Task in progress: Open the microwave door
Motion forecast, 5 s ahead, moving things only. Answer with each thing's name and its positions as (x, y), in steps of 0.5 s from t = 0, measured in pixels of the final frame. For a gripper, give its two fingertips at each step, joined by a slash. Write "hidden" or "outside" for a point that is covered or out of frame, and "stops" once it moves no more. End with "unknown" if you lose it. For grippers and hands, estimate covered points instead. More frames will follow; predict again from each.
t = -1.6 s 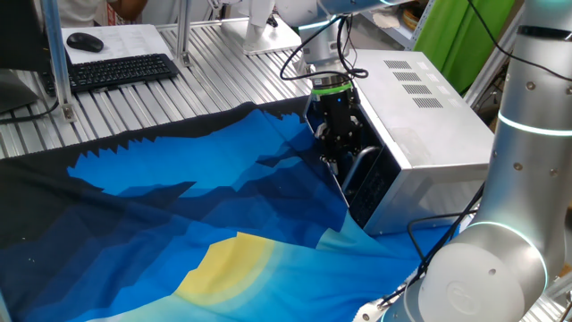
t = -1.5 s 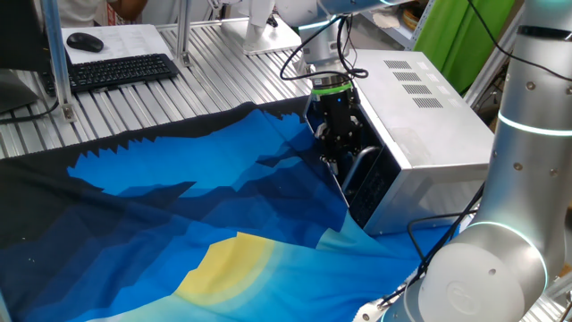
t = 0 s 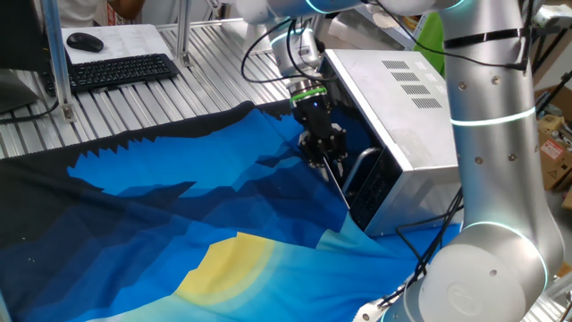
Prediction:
gripper: (330, 182)/(338, 180) (321, 182)/(341, 176) (319, 182)/(340, 173) (320, 174)/(339, 163) (327, 175)/(347, 163) (332, 175)/(351, 163) (336, 181)/(355, 170) (336, 179)/(355, 170) (338, 179)/(353, 171) (338, 179)/(353, 171) (332, 179)/(348, 172)

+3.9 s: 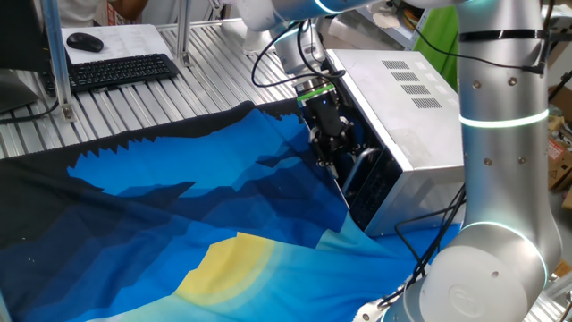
gripper: (338, 179)/(353, 171) (338, 179)/(353, 172) (335, 179)/(351, 171) (332, 179)/(348, 172) (333, 179)/(349, 172) (333, 179)/(349, 172) (333, 179)/(349, 172) (335, 169)/(340, 167) (330, 175)/(351, 165) (329, 182)/(356, 169) (329, 179)/(356, 168)

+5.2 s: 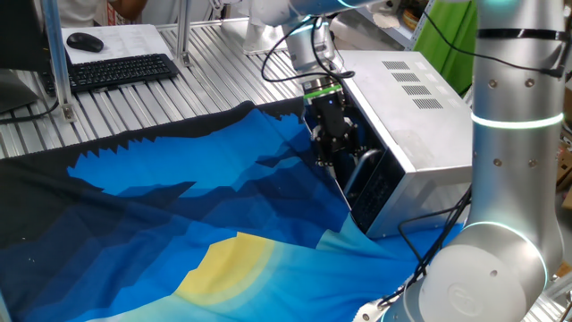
gripper: (333, 180)/(355, 171) (335, 181)/(351, 174) (331, 185)/(355, 170) (332, 188)/(358, 176) (326, 186)/(353, 175) (325, 190)/(353, 179) (321, 186)/(348, 174) (319, 181)/(345, 167) (324, 180)/(350, 165) (327, 178)/(352, 163) (332, 185)/(358, 170)

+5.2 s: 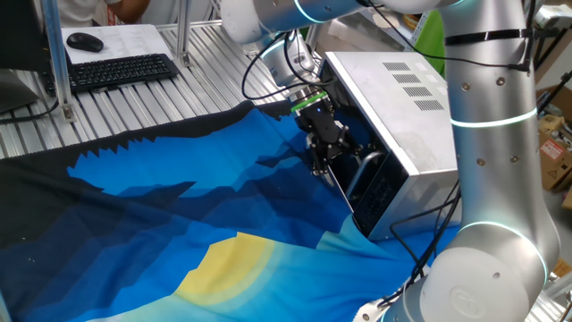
gripper: (334, 187)/(360, 172) (336, 190)/(362, 175) (335, 190)/(361, 175) (335, 190)/(361, 176) (334, 190)/(360, 176) (326, 189)/(353, 175) (316, 187)/(345, 176) (303, 170)/(338, 156) (297, 162)/(333, 149) (298, 161)/(328, 151) (305, 154)/(344, 141)

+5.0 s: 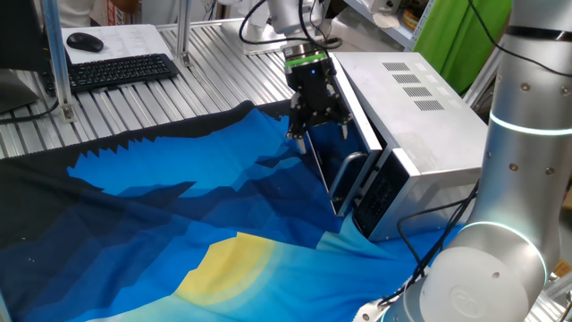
microwave door with handle: (339, 135) (339, 135) (339, 135) (339, 135) (339, 135) (339, 135) (337, 135) (332, 135) (326, 134) (318, 133) (315, 131)
gripper: (304, 156)/(341, 143) (316, 153)/(355, 141) (320, 148)/(360, 137) (330, 142)/(369, 131) (334, 143)/(372, 131) (340, 149)/(377, 135) (339, 148)/(375, 135) (338, 151)/(368, 142) (328, 152)/(360, 145) (309, 142)/(343, 137) (305, 141)/(344, 137)

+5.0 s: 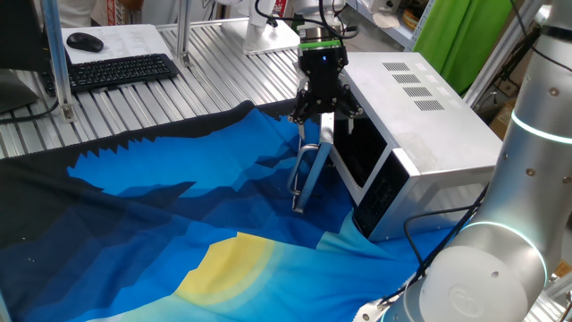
gripper: (304, 141)/(347, 136) (312, 149)/(349, 145) (314, 148)/(350, 146) (319, 152)/(350, 150) (325, 153)/(343, 152) (321, 156)/(349, 155) (323, 159)/(350, 158) (323, 160)/(351, 159) (323, 160)/(351, 159) (323, 162)/(351, 161) (318, 158)/(354, 156)

